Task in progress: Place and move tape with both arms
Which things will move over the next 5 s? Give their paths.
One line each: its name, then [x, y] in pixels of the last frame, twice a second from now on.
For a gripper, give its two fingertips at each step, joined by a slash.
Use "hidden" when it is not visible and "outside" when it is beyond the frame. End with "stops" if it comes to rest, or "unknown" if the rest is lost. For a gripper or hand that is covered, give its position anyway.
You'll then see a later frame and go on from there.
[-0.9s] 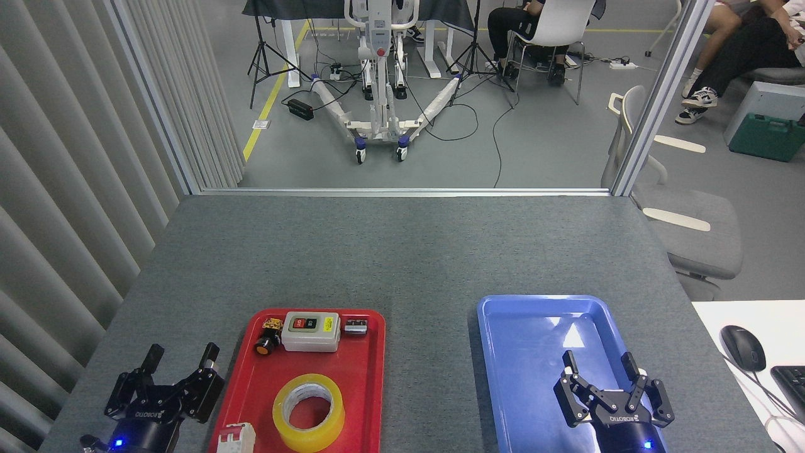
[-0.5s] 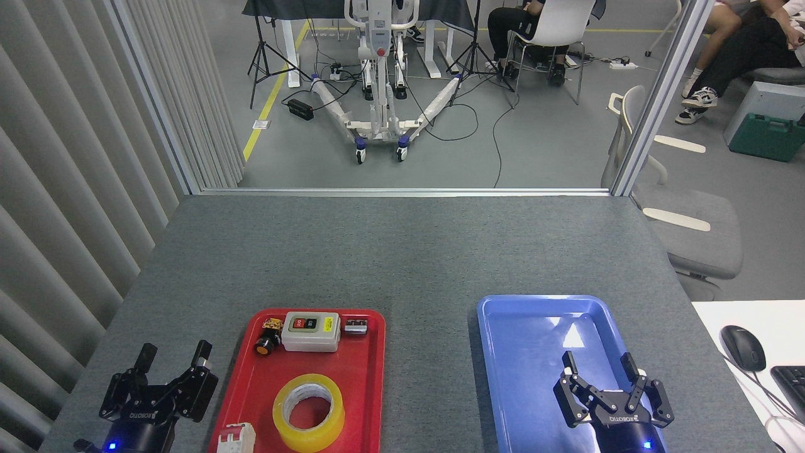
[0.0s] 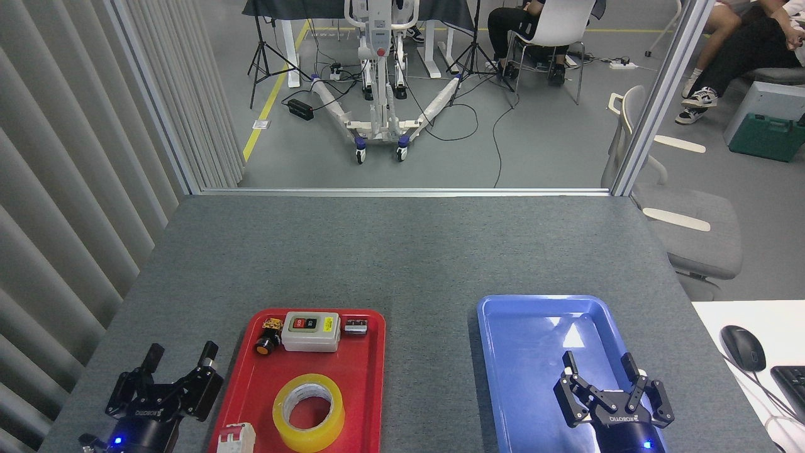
yellow tape roll: [308, 411] [308, 411] [308, 411] [308, 411] [302, 410] [365, 377] [410, 375] [418, 381] [420, 381] [421, 385] [455, 369]
robot's left gripper: [165, 341]/[214, 340] [250, 356]/[284, 384] [278, 352]/[308, 382] [288, 368]/[316, 396] [291, 398]/[291, 398] [355, 348]/[355, 348] [409, 366]/[409, 366] [416, 370]/[416, 370] [416, 370]/[416, 370] [420, 372]/[420, 372] [392, 336]/[409, 351]
robot's right gripper: [621, 354]/[567, 354] [619, 354]/[565, 354] [613, 350]/[559, 349] [608, 349]/[555, 351] [607, 348]/[554, 350] [605, 351]/[552, 353] [545, 379]/[510, 419] [448, 402]/outside [453, 403]/[425, 449] [423, 414]/[418, 422] [434, 410]/[434, 410]

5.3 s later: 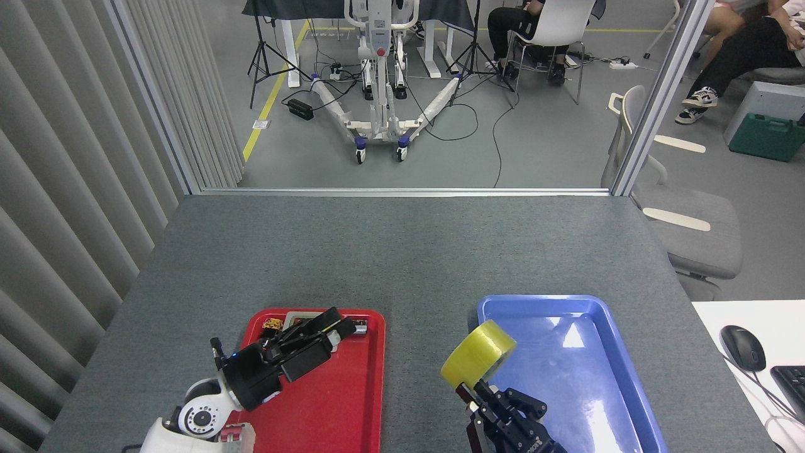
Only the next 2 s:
yellow tape roll: [479, 356] [544, 341] [561, 362] [526, 351] [526, 351]
robot's left gripper: [340, 311]/[353, 323] [251, 334]/[302, 344] [229, 325]/[281, 334] [216, 329]/[269, 337] [194, 331]/[248, 333]
robot's right gripper: [463, 382]/[463, 382] [519, 351]/[519, 351] [566, 372]/[516, 369] [594, 338]/[542, 331] [626, 341]/[569, 339]

